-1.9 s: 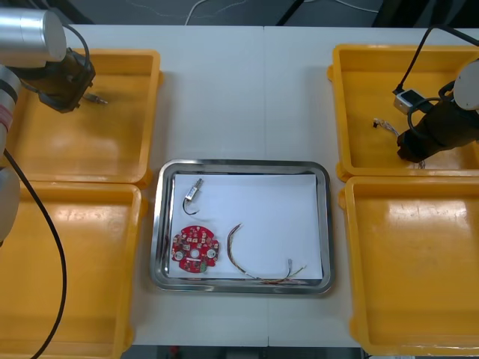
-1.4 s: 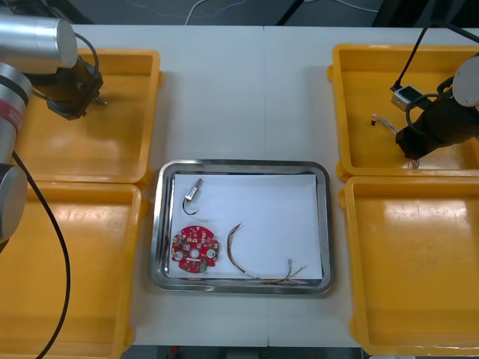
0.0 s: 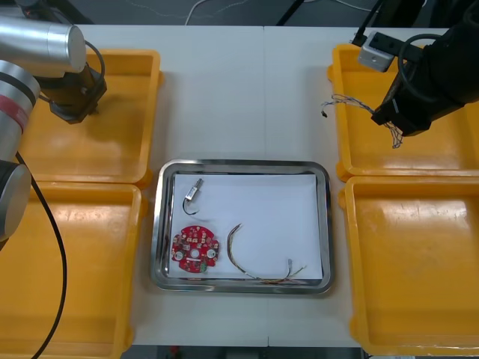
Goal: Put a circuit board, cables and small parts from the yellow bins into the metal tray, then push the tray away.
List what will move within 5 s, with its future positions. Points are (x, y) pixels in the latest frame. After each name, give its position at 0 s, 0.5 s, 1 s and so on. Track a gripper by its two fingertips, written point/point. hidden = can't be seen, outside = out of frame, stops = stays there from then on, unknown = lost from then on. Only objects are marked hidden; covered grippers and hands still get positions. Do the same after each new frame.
twisted black and white cable: (365, 115) (320, 156) (282, 188) (269, 210) stops
small yellow solenoid with wire: (90, 95) (82, 92) (73, 83) (79, 88) (92, 89) (95, 91) (102, 100) (132, 131) (176, 174) (195, 191) (204, 193)
left gripper: (88, 102)/(94, 93) (81, 99)/(88, 91) (73, 92)/(81, 85) (77, 96)/(88, 91) (88, 96)/(99, 94) (89, 97)/(100, 98) (94, 105)/(104, 107) (125, 135)/(135, 137) (170, 178)/(180, 180) (189, 194)/(198, 196) (198, 196)/(207, 198)
right gripper: (375, 121)/(379, 116) (327, 158)/(330, 153) (287, 187)/(290, 182) (274, 209)/(277, 204) (273, 219)/(277, 209) (280, 219)/(288, 199) (301, 203)/(310, 180) (332, 174)/(341, 153) (370, 148)/(378, 130) (410, 157)/(413, 146) (448, 178)/(447, 169)

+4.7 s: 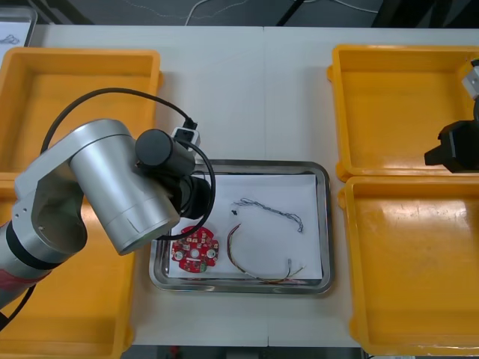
small yellow solenoid with wire: (199, 191) (208, 194) (211, 196) stops
left gripper: (192, 194)/(201, 196) (201, 197)/(210, 199) (204, 198)/(213, 200) (206, 199)/(217, 201) (200, 199)/(222, 202) (192, 194)/(220, 198) (167, 171)/(192, 175) (142, 148)/(164, 151) (112, 145)/(129, 146) (80, 155)/(89, 153) (48, 165)/(49, 159)
right gripper: (427, 164)/(426, 155) (462, 187)/(461, 178) (466, 201)/(465, 192) (469, 213)/(468, 203) (467, 213)/(467, 203) (459, 214)/(458, 204) (424, 216)/(422, 206) (389, 218)/(386, 208) (349, 234)/(346, 225) (305, 260)/(304, 252) (262, 286)/(261, 279)

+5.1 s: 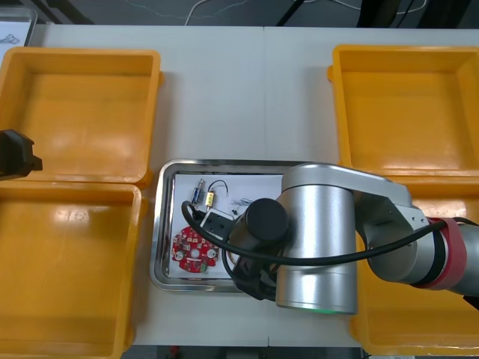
twisted black and white cable: (268, 212) (268, 212) (268, 212) (269, 208) (271, 202) (274, 177) (273, 149) (269, 124) (270, 97) (267, 79) (266, 68)
small yellow solenoid with wire: (213, 197) (213, 197) (213, 197) (214, 191) (217, 183) (221, 158) (222, 132) (219, 109) (222, 85) (220, 67) (219, 57)
metal tray lined with paper: (242, 227) (242, 227) (242, 227) (243, 221) (244, 215) (248, 188) (247, 158) (245, 131) (248, 105) (246, 85) (245, 74)
red circuit board: (195, 249) (195, 249) (195, 249) (196, 242) (197, 233) (201, 206) (203, 177) (202, 152) (207, 125) (206, 105) (204, 95)
curved multicoloured cable: (260, 261) (260, 261) (260, 261) (260, 255) (260, 248) (263, 221) (263, 190) (260, 162) (265, 134) (263, 113) (261, 101)
small silver and blue solenoid with wire: (198, 198) (198, 198) (198, 198) (200, 192) (203, 184) (208, 160) (209, 133) (206, 110) (210, 86) (209, 69) (207, 59)
right gripper: (253, 292)/(253, 284) (248, 293)/(248, 286) (242, 294)/(242, 288) (241, 290)/(241, 284) (241, 285)/(241, 279) (241, 257)/(241, 251) (240, 224)/(240, 218) (240, 193)/(240, 187) (241, 162)/(241, 156) (242, 139)/(242, 133) (244, 128)/(244, 122)

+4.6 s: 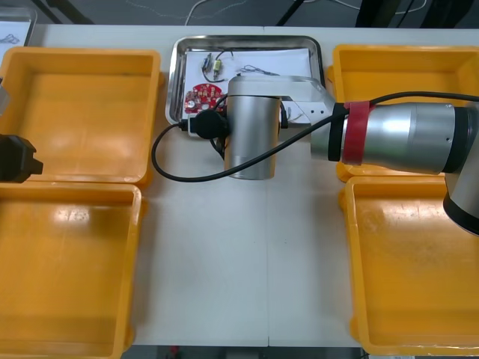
curved multicoloured cable: (263, 109) (261, 99) stops
right gripper: (242, 135)/(242, 129) (244, 126)/(244, 120) (243, 134)/(243, 128) (255, 146)/(255, 140) (275, 160)/(276, 153) (352, 169)/(351, 161) (428, 185)/(424, 176) (450, 191)/(447, 181) (466, 196)/(463, 186) (458, 198)/(456, 188) (451, 200)/(448, 191)

